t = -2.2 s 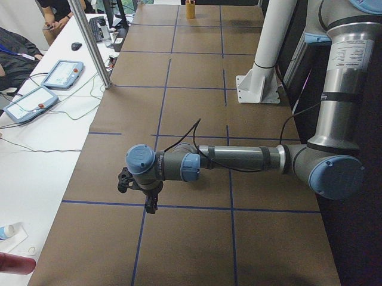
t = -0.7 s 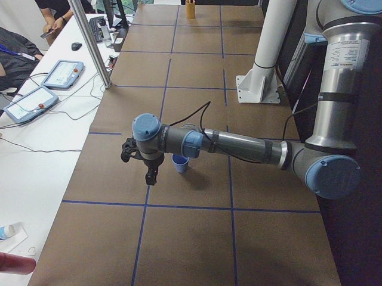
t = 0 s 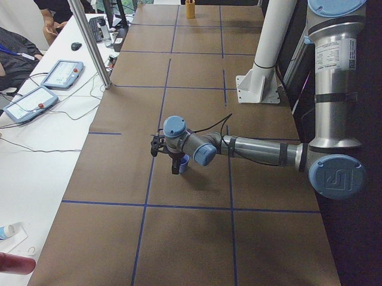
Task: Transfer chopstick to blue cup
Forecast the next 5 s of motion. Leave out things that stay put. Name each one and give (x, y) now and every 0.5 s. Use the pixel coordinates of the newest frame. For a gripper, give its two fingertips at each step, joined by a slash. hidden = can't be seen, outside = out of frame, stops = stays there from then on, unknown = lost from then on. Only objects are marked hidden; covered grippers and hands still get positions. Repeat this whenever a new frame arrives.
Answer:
blue cup: (181, 163) (181, 163) (181, 163) (180, 151) (182, 117) (184, 84) stops
robot's left gripper: (177, 172)/(179, 155) (183, 176)/(185, 159) (186, 173)/(187, 161) (184, 162)/(184, 161) (180, 118)/(180, 118) (188, 83)/(187, 82) (187, 81)/(187, 81) (188, 84)/(188, 84) (188, 86)/(187, 81) (176, 80)/(174, 69) (162, 91)/(162, 77)

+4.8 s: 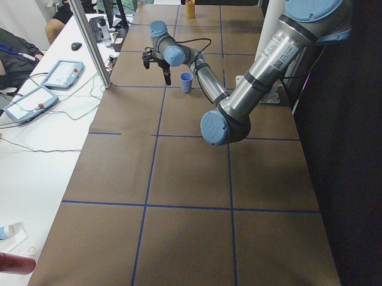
robot's left gripper: (169, 85)/(167, 73) (159, 96)/(159, 82) stops
robot's right gripper: (190, 1)/outside outside outside outside outside outside outside outside outside outside outside

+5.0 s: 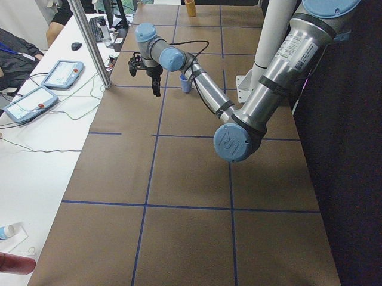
pink chopstick: hidden hidden hidden hidden (177, 23) (177, 33) (177, 51) (177, 62) (177, 67) (177, 72) (178, 74)
robot's left gripper: (159, 96)/(159, 82) (159, 96)/(159, 82) (159, 98)/(159, 84) (151, 108)/(154, 93) (141, 132)/(148, 116) (131, 150)/(139, 133) (126, 158)/(136, 141) (126, 163)/(136, 145) (126, 163)/(136, 145) (126, 162)/(136, 145) (126, 166)/(135, 148)
robot's right gripper: outside outside outside outside (168, 3)/(169, 2) (172, 20)/(173, 19) (172, 39)/(173, 39) (171, 49)/(172, 48) (174, 54)/(175, 53) (174, 56)/(177, 51) (170, 43)/(174, 36)

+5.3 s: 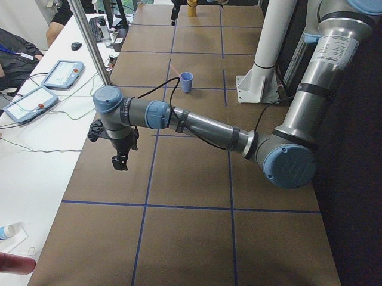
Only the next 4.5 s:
robot's left gripper: (126, 169)/(135, 151) (127, 172)/(136, 153) (134, 181)/(143, 162) (140, 192)/(148, 172) (147, 214)/(154, 191) (159, 224)/(163, 201) (159, 222)/(162, 199) stops
robot's right gripper: (174, 25)/(176, 18) (181, 9)/(182, 3) (189, 8)/(190, 4) (191, 11)/(192, 7) (192, 9)/(194, 7) (193, 10)/(195, 7) (194, 10)/(195, 7) (193, 9)/(195, 5) (195, 4)/(196, 1) (194, 2)/outside

